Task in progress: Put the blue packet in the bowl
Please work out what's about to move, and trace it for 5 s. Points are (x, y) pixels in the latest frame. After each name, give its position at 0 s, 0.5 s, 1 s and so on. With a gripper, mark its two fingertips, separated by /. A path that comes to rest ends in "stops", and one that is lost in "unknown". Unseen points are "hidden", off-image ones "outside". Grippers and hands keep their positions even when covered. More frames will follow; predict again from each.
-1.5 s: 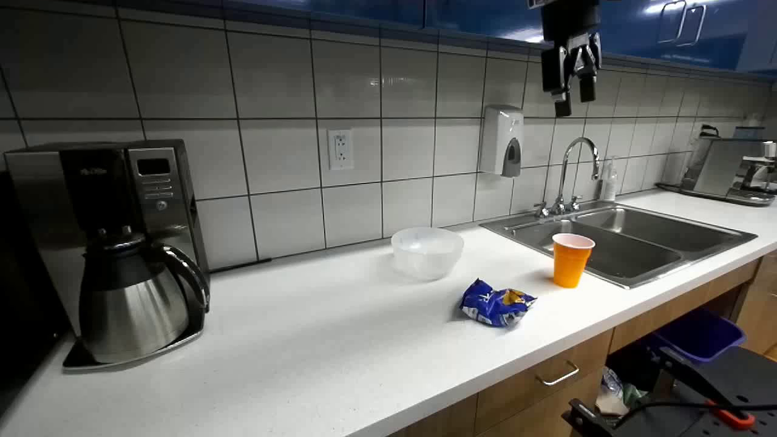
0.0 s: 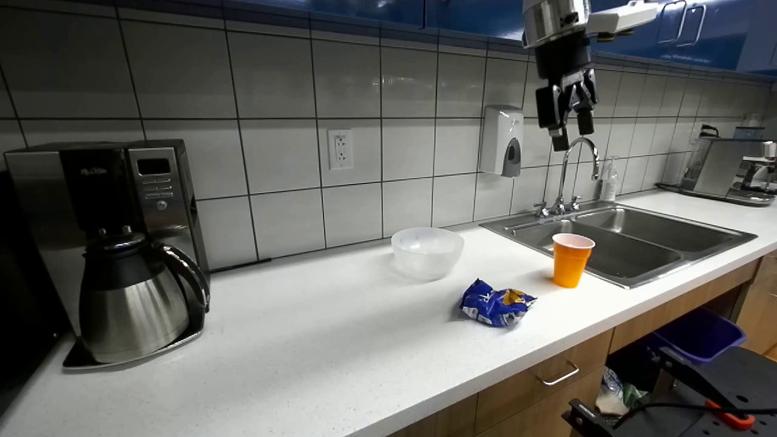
gripper: (584, 135)/(564, 150) (594, 170)/(569, 188) (590, 202)/(555, 221) (567, 224)/(526, 239) (553, 253)/(509, 262) (529, 267)/(485, 268) (512, 281)/(471, 278) (505, 297)/(464, 292) (497, 298)/(458, 293) (492, 300)/(459, 297) (481, 293)/(472, 292)

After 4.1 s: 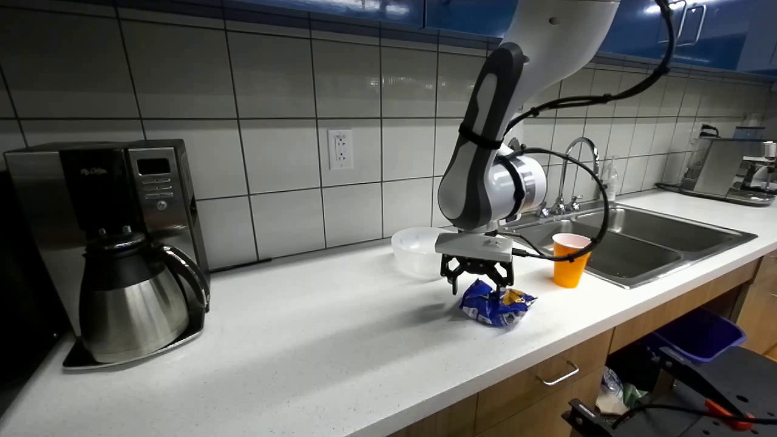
blue snack packet: (497, 305) (493, 303) (489, 302) (486, 300) (488, 278) (492, 242) (489, 223) (470, 222) (453, 226) (441, 235) (434, 247)
gripper: (497, 299)/(457, 294) (489, 299)/(463, 296) (478, 292)/(476, 292) (481, 294)/(480, 294) (483, 272)/(483, 272) (490, 230)/(490, 230) (496, 210)/(495, 210) (473, 214)/(473, 214) (452, 219)/(452, 219) (441, 229)/(440, 229) (443, 226)/(427, 228)

